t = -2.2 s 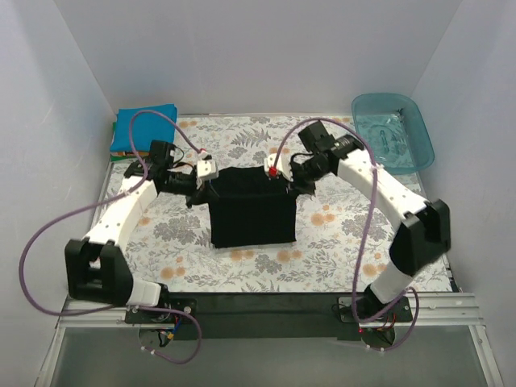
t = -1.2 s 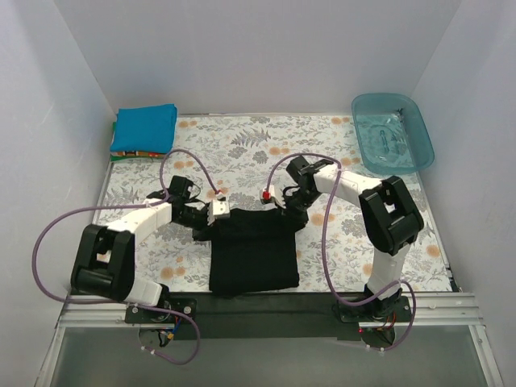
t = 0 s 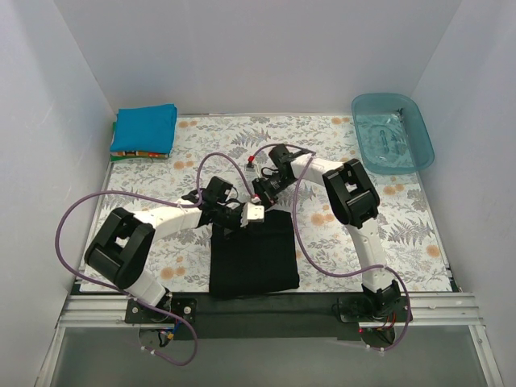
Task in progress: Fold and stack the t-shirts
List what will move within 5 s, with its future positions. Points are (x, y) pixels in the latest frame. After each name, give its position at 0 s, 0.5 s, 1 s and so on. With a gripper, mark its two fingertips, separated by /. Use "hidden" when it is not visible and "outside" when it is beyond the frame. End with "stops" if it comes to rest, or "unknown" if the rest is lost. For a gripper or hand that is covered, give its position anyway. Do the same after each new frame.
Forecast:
black t-shirt: (254, 253) (254, 251) (252, 241) stops
robot's left gripper: (252, 233)/(252, 237) (254, 224)/(254, 226) (252, 207)/(252, 209) (251, 225)/(251, 226) (253, 232)/(253, 234) (257, 214)/(257, 215) (256, 199)/(255, 200) (254, 202)/(254, 204) (250, 211)/(250, 213) (244, 180)/(247, 191) (219, 198)/(227, 202)
robot's right gripper: (252, 216)/(252, 216) (252, 222)/(252, 222) (252, 223)/(252, 223) (253, 217)/(255, 215) (255, 226)/(256, 226) (255, 231)/(255, 231) (255, 231)/(255, 231) (255, 231)/(255, 231) (257, 213)/(259, 211) (283, 186)/(290, 179) (289, 202)/(296, 199)

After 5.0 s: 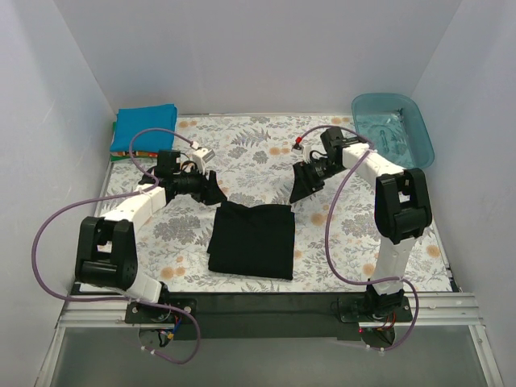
black t-shirt: (252, 241) (252, 241) (252, 241) (252, 238) (253, 228) (253, 219) (253, 219) (253, 219) (253, 219) (253, 213) (252, 206)
robot's left gripper: (220, 193)/(228, 198) (219, 206)/(228, 206) (221, 205)/(227, 205) (218, 197)/(219, 197) (216, 199)/(217, 199) (205, 182)/(212, 182) (210, 215)/(218, 214) (216, 226)/(219, 225) (213, 221)/(214, 221) (215, 223)/(216, 223) (200, 199)/(210, 195)
robot's right gripper: (290, 201)/(297, 197) (286, 206)/(291, 203) (284, 210)/(287, 209) (289, 203)/(289, 203) (291, 198)/(291, 198) (290, 181)/(299, 176) (292, 221)/(298, 220) (289, 227)/(292, 227) (293, 225)/(293, 225) (291, 223)/(291, 223) (284, 197)/(293, 193)

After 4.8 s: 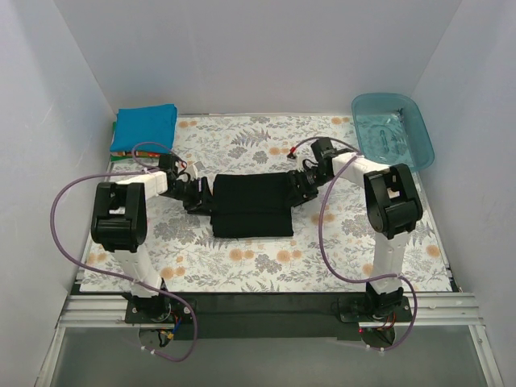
robot's left gripper: (211, 213)/(219, 210) (229, 205)/(232, 204) (235, 235)/(238, 232) (236, 177)/(238, 175) (226, 174)/(229, 170) (183, 160)/(190, 153) (168, 190)/(176, 176) (169, 200)/(178, 185) (193, 221)/(203, 201) (214, 214)/(223, 194) (221, 207)/(228, 190)
robot's right gripper: (284, 207)/(293, 205) (273, 198)/(275, 197) (273, 237)/(274, 237) (267, 172)/(269, 172) (272, 172)/(275, 173) (251, 160)/(260, 149) (224, 233)/(227, 222) (224, 229)/(225, 226) (225, 222)/(225, 222) (222, 218)/(222, 218) (215, 207)/(215, 207)

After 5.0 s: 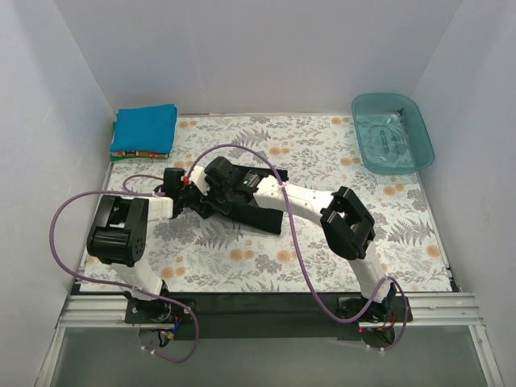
black t-shirt: (248, 198) (247, 198) (246, 198) (230, 174) (208, 142) (191, 121) (182, 115) (177, 108) (169, 96) (151, 108) (153, 113)
robot's left gripper: (221, 207)/(228, 190) (221, 197)/(228, 182) (223, 193)/(224, 191) (206, 172)/(208, 171) (190, 124)/(192, 124) (181, 99)/(183, 99) (177, 94)/(180, 95) (175, 90)/(178, 90) (163, 76)/(166, 76) (144, 90)/(146, 90) (143, 94)/(146, 94)
robot's right gripper: (215, 207)/(215, 207) (214, 208)/(214, 208) (213, 211)/(215, 206) (246, 188)/(260, 169) (277, 191)/(293, 172) (292, 190)/(310, 172) (293, 191)/(311, 173) (294, 193)/(311, 176) stops

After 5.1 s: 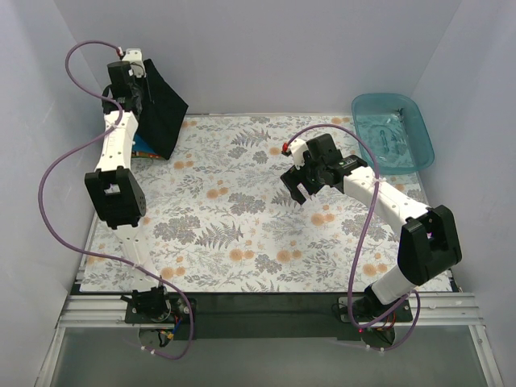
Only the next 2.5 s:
black t-shirt: (153, 113) (148, 118) (141, 125) stops
robot's left gripper: (143, 94)/(146, 94) (127, 101)/(130, 101) (104, 109)/(124, 109) (102, 84)/(118, 84) (127, 143)/(148, 140) (171, 195)/(193, 195)
robot's right gripper: (293, 197)/(311, 180) (293, 199)/(311, 182) (292, 196)/(310, 180) (297, 187)/(316, 172) (321, 185)/(340, 178) (341, 205)/(361, 202)

